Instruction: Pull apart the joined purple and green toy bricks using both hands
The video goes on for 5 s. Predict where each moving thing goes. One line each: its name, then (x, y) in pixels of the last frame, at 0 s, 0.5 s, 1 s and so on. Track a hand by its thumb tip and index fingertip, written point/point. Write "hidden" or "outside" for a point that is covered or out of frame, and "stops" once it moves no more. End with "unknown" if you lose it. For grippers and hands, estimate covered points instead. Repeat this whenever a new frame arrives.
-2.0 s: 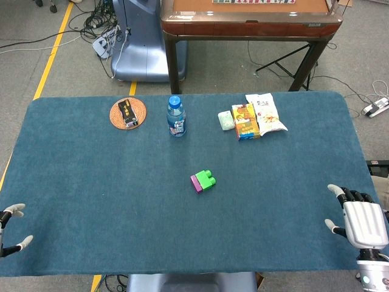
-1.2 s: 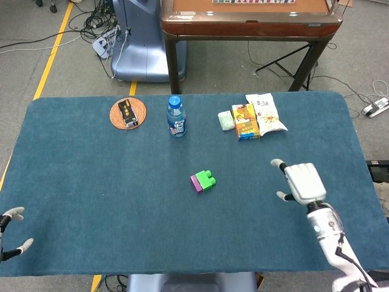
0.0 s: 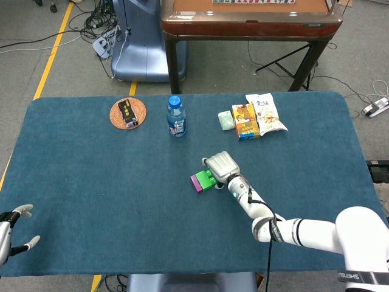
green toy brick: (205, 179) (205, 179) (205, 179) (206, 180) (207, 172) (200, 162) (190, 163) (181, 165) (176, 165) (174, 164) (171, 166)
purple toy brick: (197, 183) (197, 183) (197, 183) (198, 184) (197, 175) (189, 166) (179, 167) (169, 168) (165, 168) (163, 166) (160, 169)
left robot hand: (39, 237)/(32, 206) (38, 238)/(32, 208) (40, 238)/(33, 208) (41, 237)/(34, 206) (59, 223)/(53, 191) (94, 197)/(88, 162) (116, 191)/(110, 153) (134, 190)/(128, 151) (146, 189)/(141, 149) (153, 186)/(143, 148) (155, 184)/(144, 148)
right robot hand: (216, 187)/(204, 162) (211, 189)/(198, 165) (210, 189)/(198, 167) (211, 190)/(200, 170) (210, 183)/(201, 161) (202, 175)/(194, 151) (192, 176)/(184, 152) (182, 178)/(175, 154) (177, 178)/(171, 154) (176, 177)/(170, 153) (172, 179)/(166, 155)

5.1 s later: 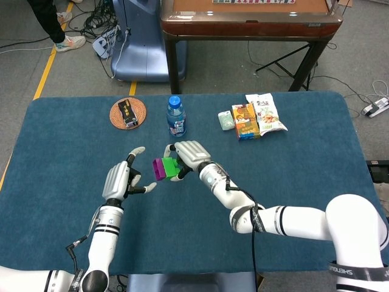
green toy brick: (171, 167) (168, 166) (166, 167) (166, 168) (167, 169) (167, 170) (167, 170) (168, 170) (170, 170) (186, 171) (207, 173)
purple toy brick: (160, 169) (157, 168) (155, 169) (155, 170) (156, 171) (156, 172) (156, 172) (157, 172) (155, 171) (155, 177) (155, 187)
left robot hand: (156, 184)/(144, 148) (160, 183)/(147, 147) (160, 181)/(146, 146) (159, 181)/(147, 150) (159, 182)/(149, 154) (160, 182)/(151, 158) (161, 183)/(153, 161) (161, 183)/(153, 161) (159, 182)/(151, 160) (158, 188)/(151, 166) (158, 197)/(151, 168)
right robot hand: (171, 179)/(166, 156) (168, 178)/(163, 155) (166, 180)/(161, 156) (167, 181)/(161, 157) (168, 181)/(162, 158) (168, 182)/(162, 159) (168, 183)/(162, 159) (168, 183)/(162, 159) (172, 182)/(166, 159) (189, 182)/(183, 159) (209, 183)/(200, 154)

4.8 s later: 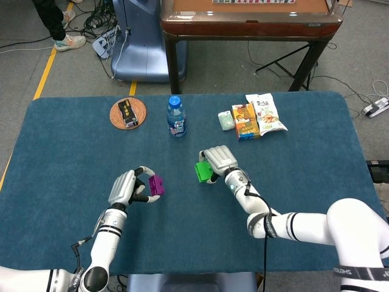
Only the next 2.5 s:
left robot hand: (159, 196)/(153, 175) (147, 195)/(137, 157) (100, 186)/(86, 149) (31, 215)/(15, 179) (1, 241)/(0, 208) (7, 245)/(0, 213)
right robot hand: (208, 182)/(201, 160) (218, 183)/(206, 144) (252, 179)/(243, 142) (300, 195)/(297, 155) (339, 216)/(343, 176) (349, 226)/(356, 187)

